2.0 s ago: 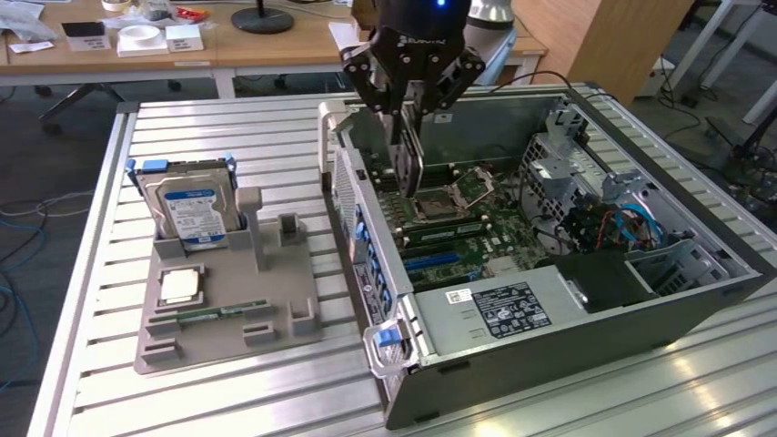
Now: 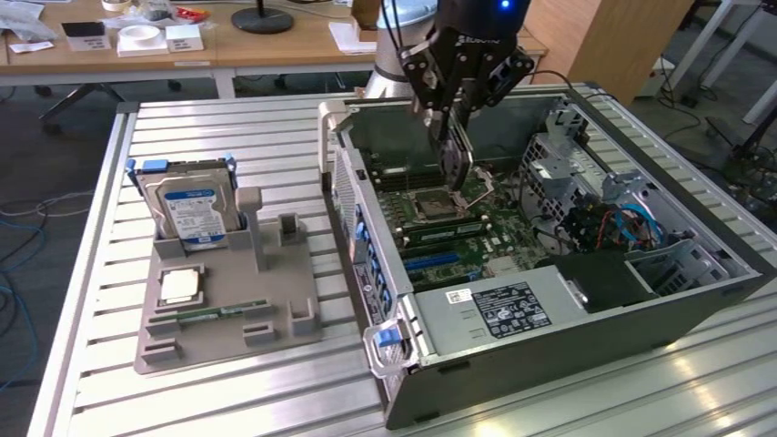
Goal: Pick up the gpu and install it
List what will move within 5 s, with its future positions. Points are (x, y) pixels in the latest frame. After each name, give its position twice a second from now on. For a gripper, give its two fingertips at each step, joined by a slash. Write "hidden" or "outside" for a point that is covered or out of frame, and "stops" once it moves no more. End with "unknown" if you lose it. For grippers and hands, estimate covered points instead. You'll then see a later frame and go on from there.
graphics card: (449, 141) (458, 139) (466, 138) (474, 137) (478, 135) (480, 135) (483, 134) (485, 134) (488, 133) (492, 133) (496, 133)
gripper: (454, 133)/(439, 134) (462, 132)/(448, 133) (470, 132)/(456, 132) (479, 131)/(465, 131) (483, 130)/(470, 131) (484, 130)/(470, 131) (486, 130)/(473, 131) (489, 130)/(475, 131) (492, 130)/(478, 130) (495, 129)/(481, 130) (499, 129)/(486, 130)

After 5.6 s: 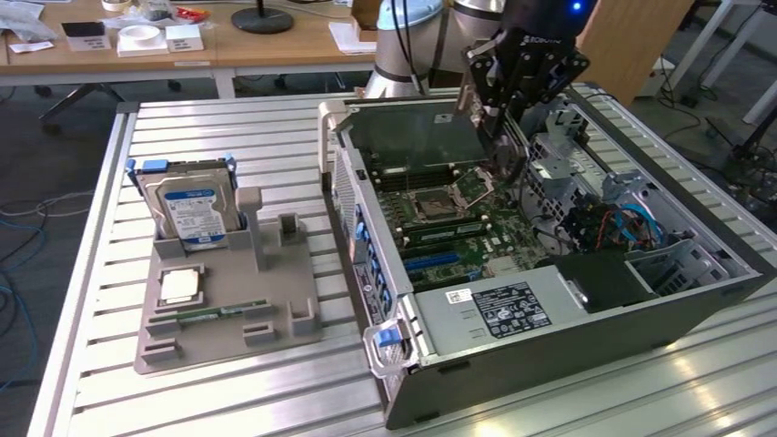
graphics card: (500, 132) (503, 131) (505, 131) (508, 131) (512, 130) (516, 130) (521, 130) (528, 129) (535, 128) (542, 127) (549, 127)
gripper: (505, 128)/(492, 129) (509, 128)/(496, 129) (512, 128)/(499, 128) (516, 127)/(503, 128) (519, 127)/(506, 128) (522, 127)/(509, 127) (529, 126)/(516, 127) (536, 125)/(523, 126) (543, 125)/(530, 125) (549, 124)/(537, 125) (558, 123)/(546, 124)

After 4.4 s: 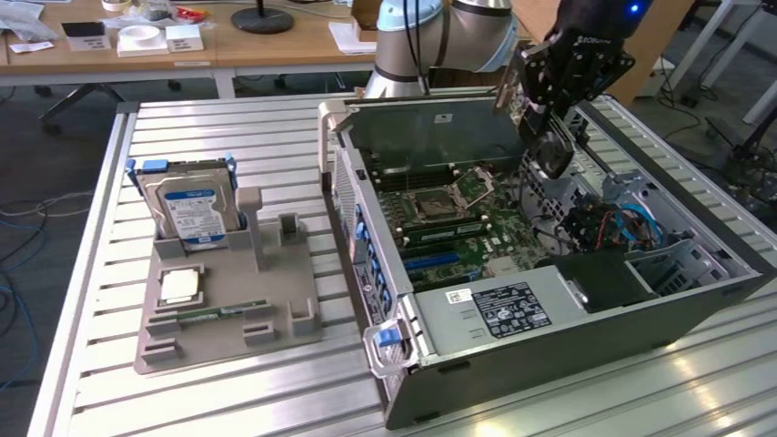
graphics card: (540, 127) (548, 127) (554, 126) (559, 125) stops
gripper: (548, 124)/(535, 125) (556, 124)/(544, 124) (565, 123)/(553, 124) (569, 123)/(557, 124) stops

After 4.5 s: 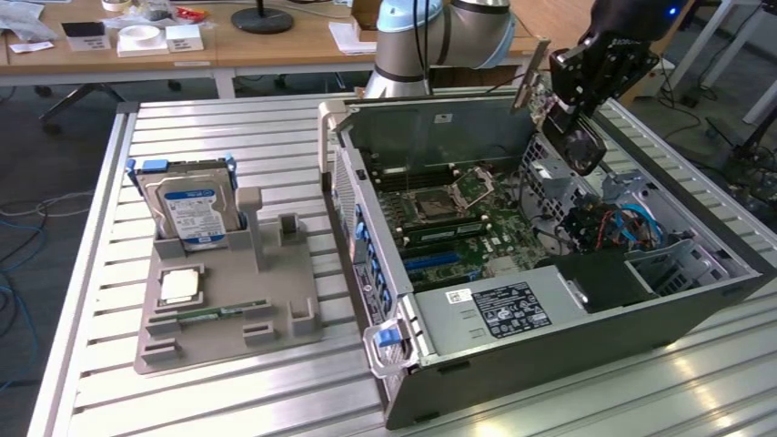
graphics card: (565, 124) (563, 124) (561, 124) (560, 124) (558, 124) (556, 124) (555, 125) (553, 125) (551, 126) stops

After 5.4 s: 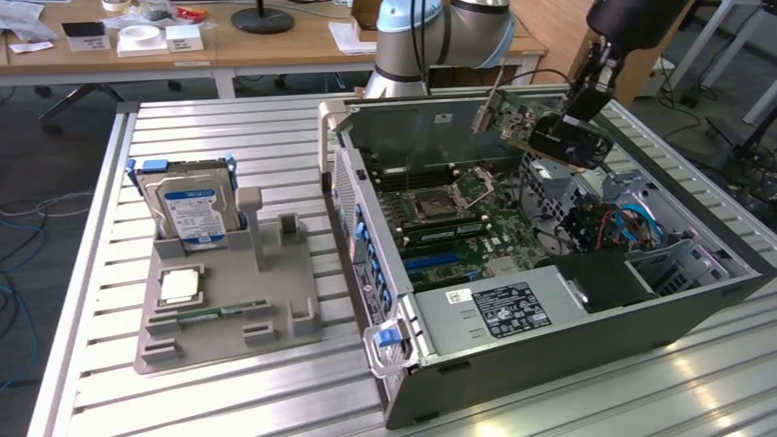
graphics card: (545, 129) (544, 130) (543, 131) (541, 132) (541, 134) (541, 136) (541, 139) (540, 141) (540, 144) stops

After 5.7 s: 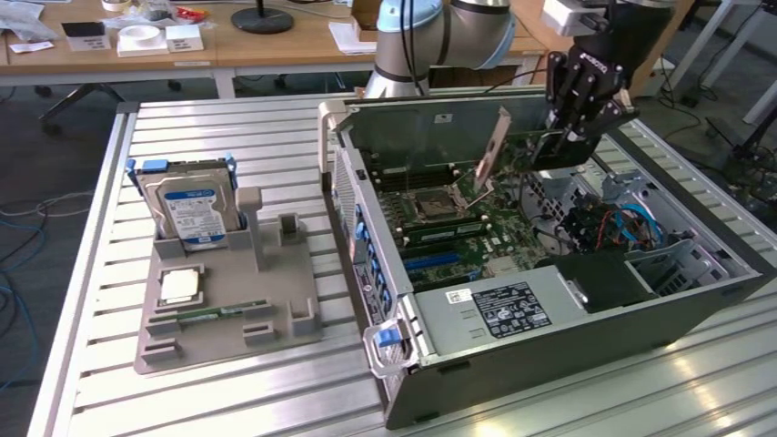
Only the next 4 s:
graphics card: (541, 151) (541, 151) (540, 152) (539, 152) (536, 152) (531, 152) (526, 153) (521, 154) (518, 154)
gripper: (552, 140)/(560, 149) (551, 141)/(559, 149) (551, 141)/(559, 149) (551, 141)/(559, 150) (548, 142)/(555, 150) (543, 142)/(551, 151) (538, 143)/(546, 152) stops

